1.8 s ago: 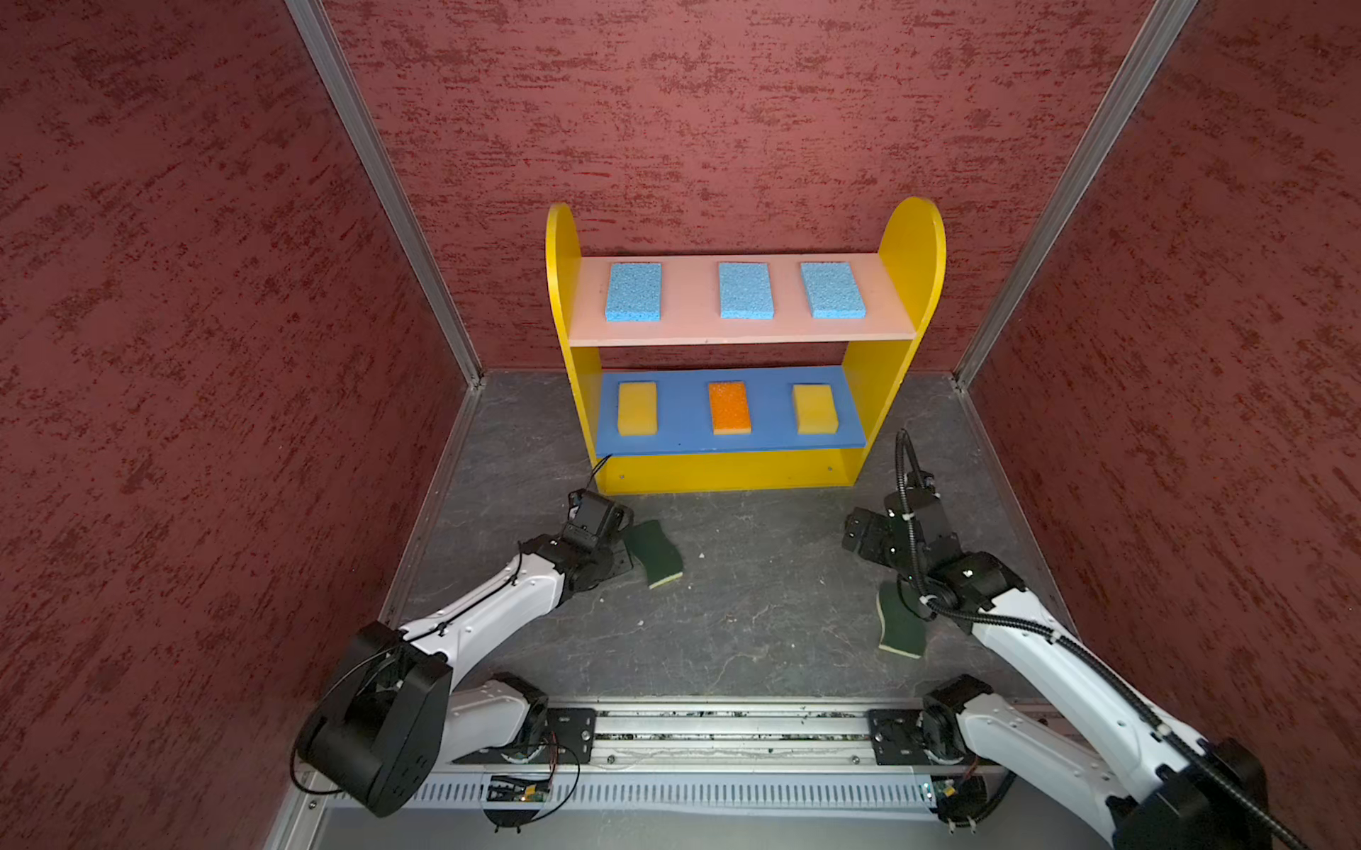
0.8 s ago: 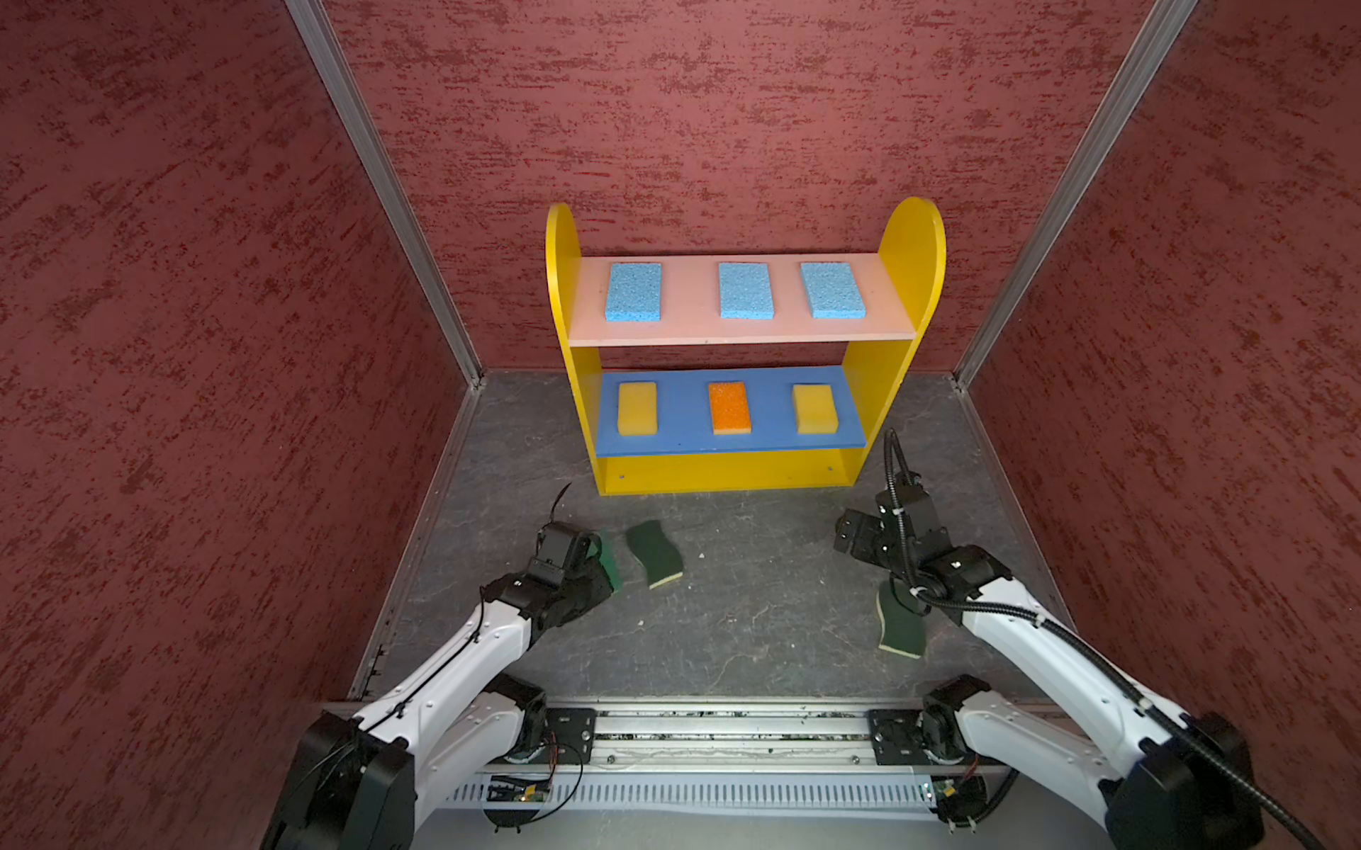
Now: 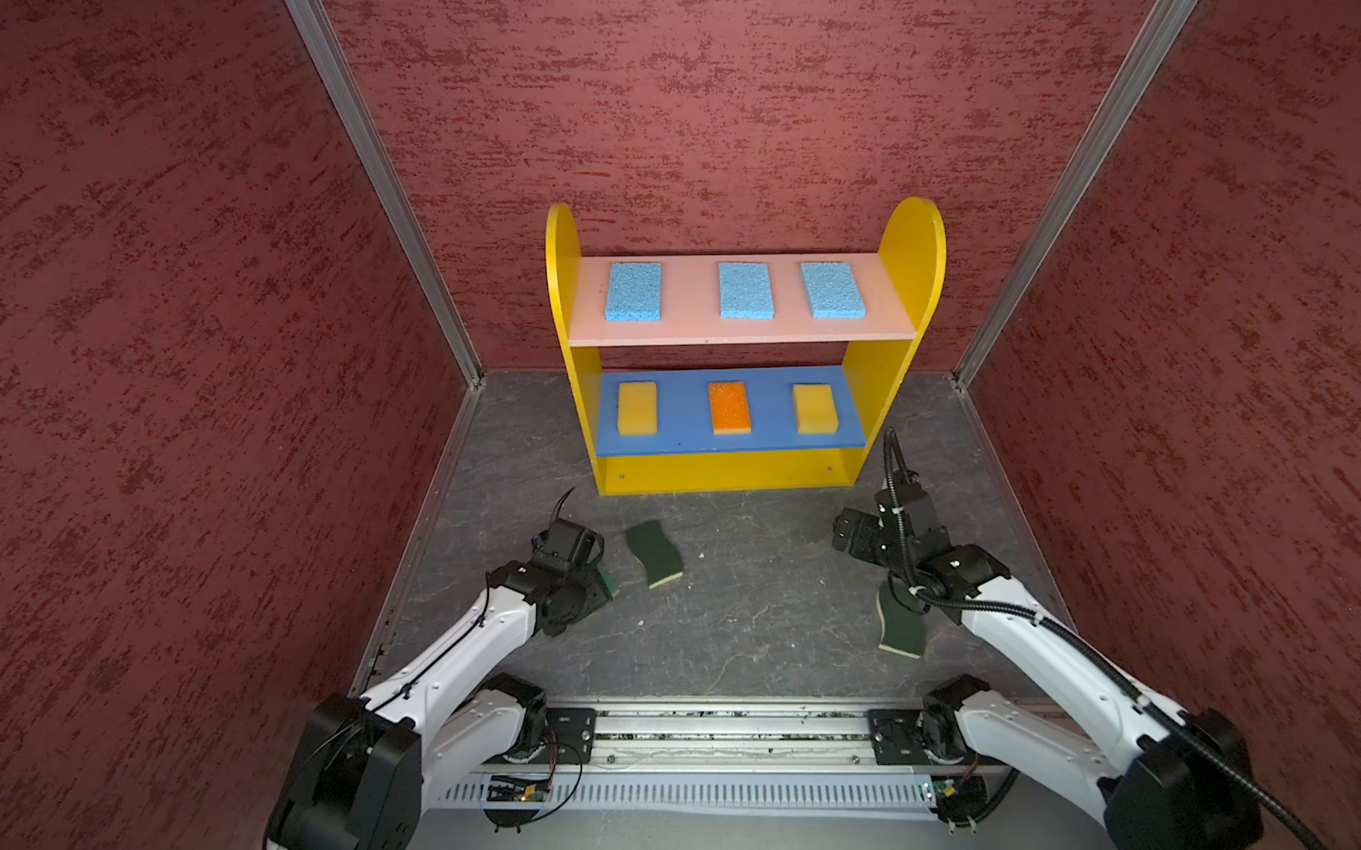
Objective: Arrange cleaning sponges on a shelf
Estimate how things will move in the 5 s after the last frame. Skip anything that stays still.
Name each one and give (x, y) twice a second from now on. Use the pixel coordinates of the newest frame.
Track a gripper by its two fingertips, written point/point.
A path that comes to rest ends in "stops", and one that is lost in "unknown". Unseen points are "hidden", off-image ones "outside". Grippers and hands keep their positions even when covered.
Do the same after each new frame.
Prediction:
bright green sponge: (591, 580) (585, 586) (585, 586) (585, 586) (585, 586) (585, 586) (587, 590) (612, 570) (636, 550) hidden hidden
dark green sponge: (655, 552) (655, 552) (655, 552) (655, 552) (655, 552) (655, 552) (655, 552) (670, 552) (688, 554) (712, 563) (712, 563)
robot's left gripper: (571, 612)/(602, 593) (572, 599)/(609, 580) (573, 608)/(613, 591) (577, 603)/(618, 585) (578, 602)/(627, 576) (575, 612)/(621, 580) (581, 608)/(617, 582) (594, 597)/(621, 585) (646, 565)/(671, 567) (651, 557)/(675, 559) (629, 529)/(654, 528)

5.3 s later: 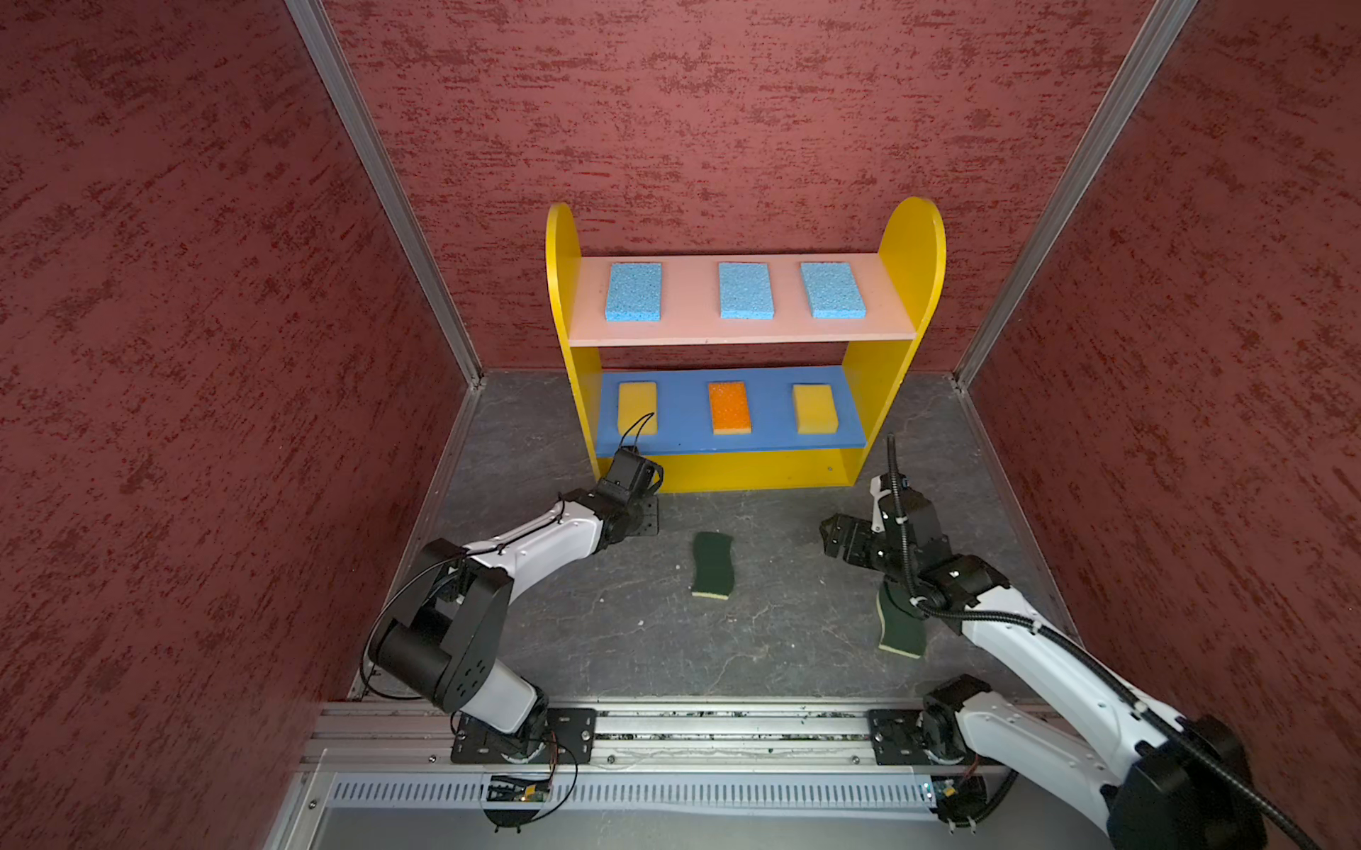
robot's left gripper: (628, 514)/(652, 513) (619, 514)/(645, 514) (625, 494)/(651, 493) (623, 487)/(649, 486) (621, 481)/(648, 480) (620, 477)/(650, 475) (617, 476)/(649, 474) (616, 475)/(651, 473) (615, 485)/(652, 485) (594, 481)/(636, 477) (578, 535)/(614, 522)
robot's right gripper: (821, 526)/(869, 537) (814, 534)/(859, 546) (810, 536)/(852, 547) (809, 533)/(850, 544) (808, 531)/(848, 542) (809, 530)/(848, 541) (810, 530)/(849, 541) (813, 533)/(852, 544) (816, 536)/(855, 547) (815, 540)/(854, 550) (809, 542)/(845, 553)

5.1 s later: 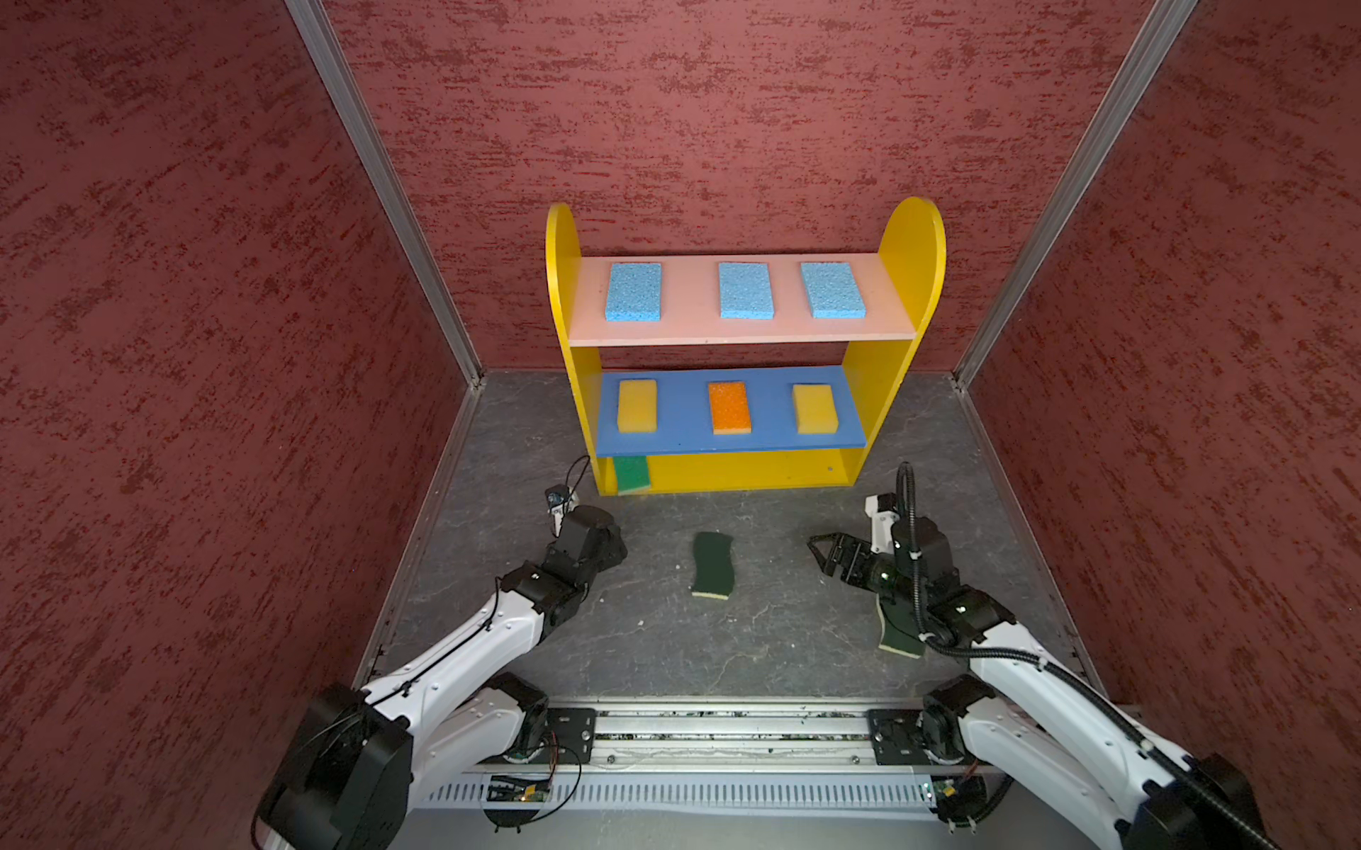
robot's left gripper: (581, 541)/(613, 527) (594, 525)/(615, 509) (607, 517)/(620, 501) (612, 517)/(621, 500) (617, 505)/(621, 491) (620, 498)/(621, 486) (622, 494)/(622, 484) (627, 487)/(627, 480) stops

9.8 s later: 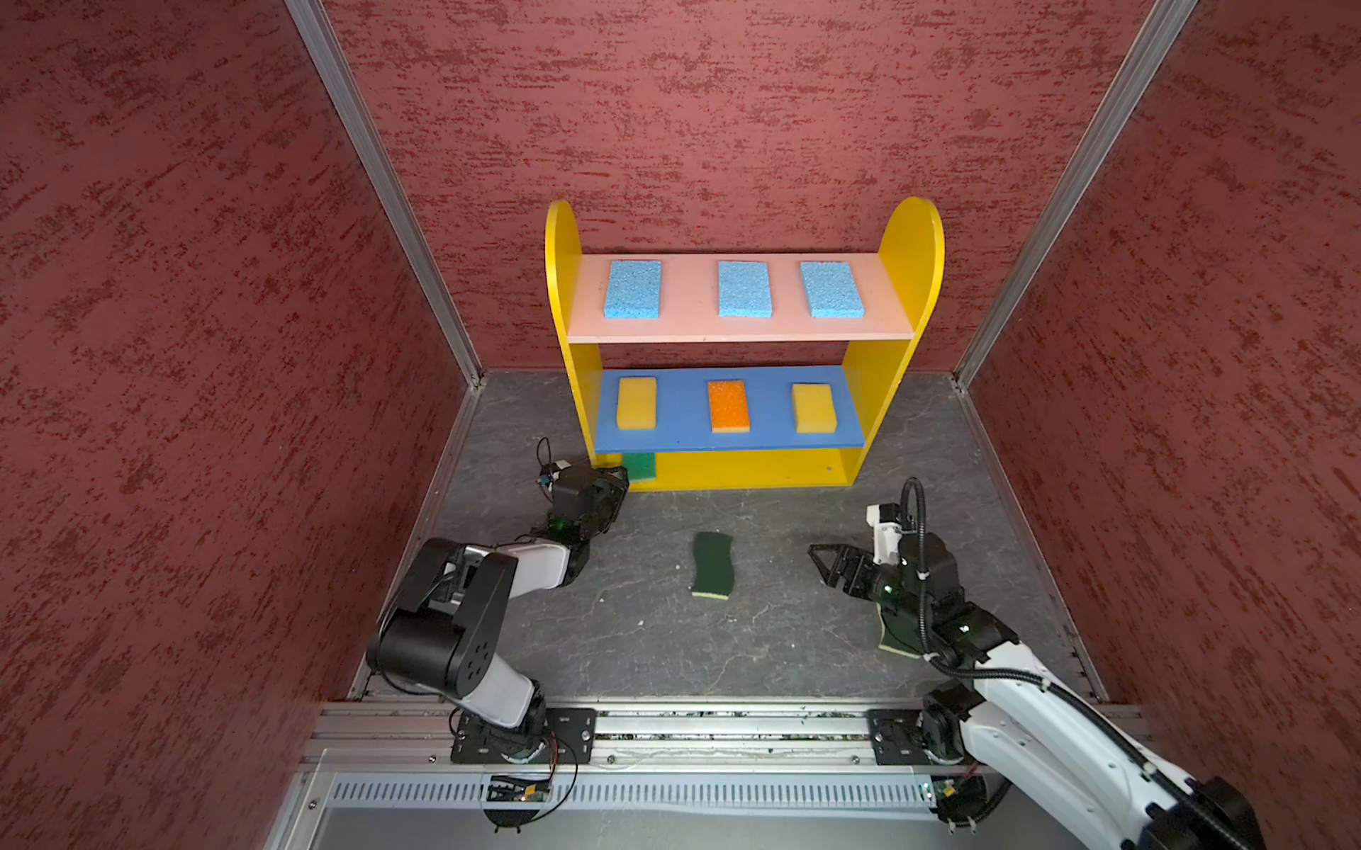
robot's left gripper: (617, 486)/(623, 469) (633, 526)/(635, 522) (648, 517)/(649, 514) (657, 500)/(658, 496) (648, 492)/(648, 491) (646, 488)/(646, 488) (647, 481)/(647, 481) (644, 479)/(644, 479) (643, 477)/(643, 477) (643, 485)/(643, 482) (631, 501)/(633, 493)

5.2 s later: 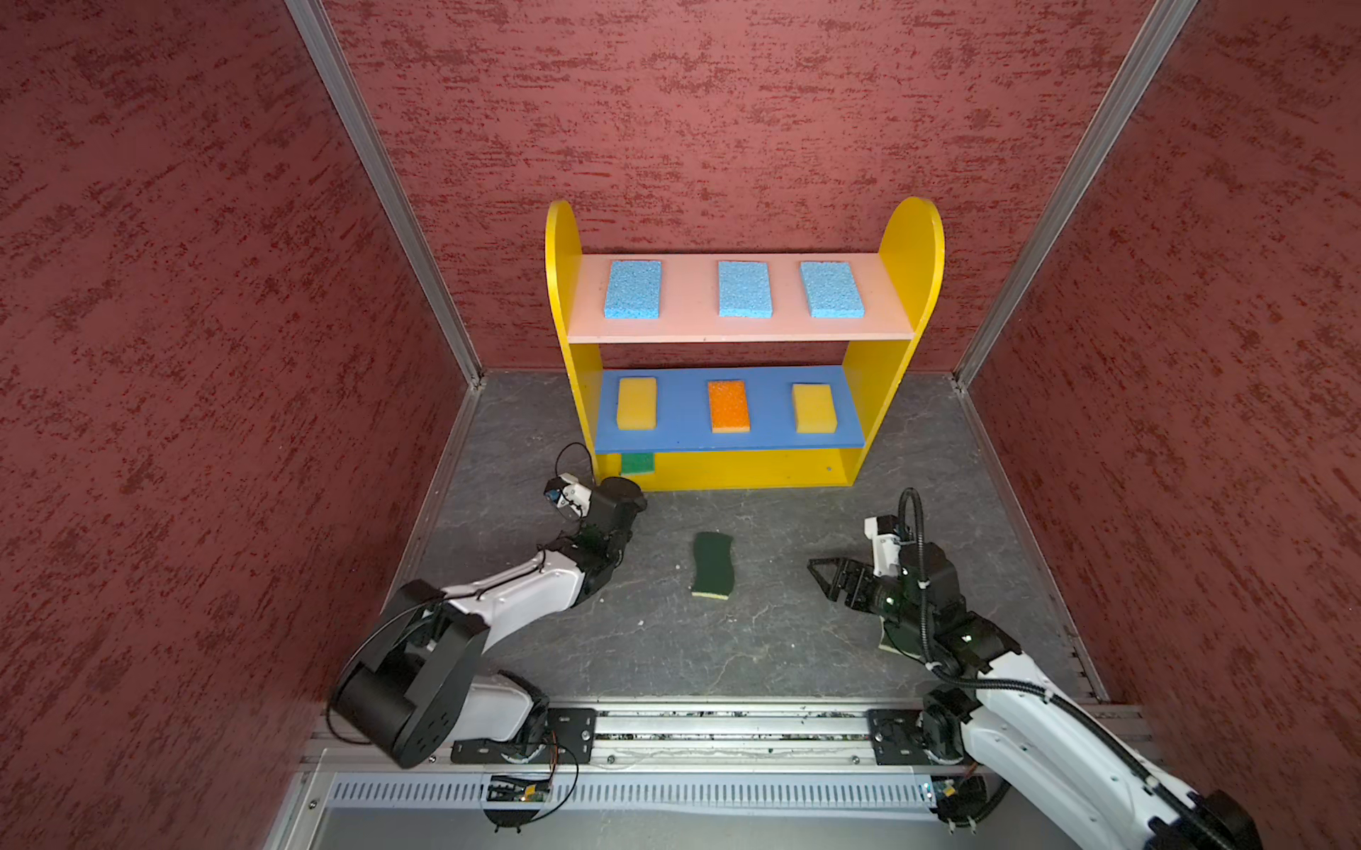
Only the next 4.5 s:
dark green sponge: (902, 618) (902, 618) (902, 618) (902, 618) (902, 618) (902, 618) (902, 618) (902, 618) (842, 572) (817, 562)
robot's left gripper: (619, 493)/(625, 481) (569, 509)/(597, 493) (575, 503)/(615, 493) (583, 522)/(623, 511) (594, 523)/(632, 511) (605, 521)/(641, 508) (606, 523)/(642, 509) (598, 517)/(633, 503) (593, 520)/(627, 505) (588, 523)/(622, 508)
robot's right gripper: (808, 565)/(839, 572) (827, 548)/(865, 566) (861, 570)/(908, 599) (880, 592)/(929, 628) (879, 595)/(928, 635) (872, 599)/(922, 637) (865, 595)/(912, 629) (870, 609)/(901, 629) (817, 565)/(843, 579) (783, 537)/(818, 552)

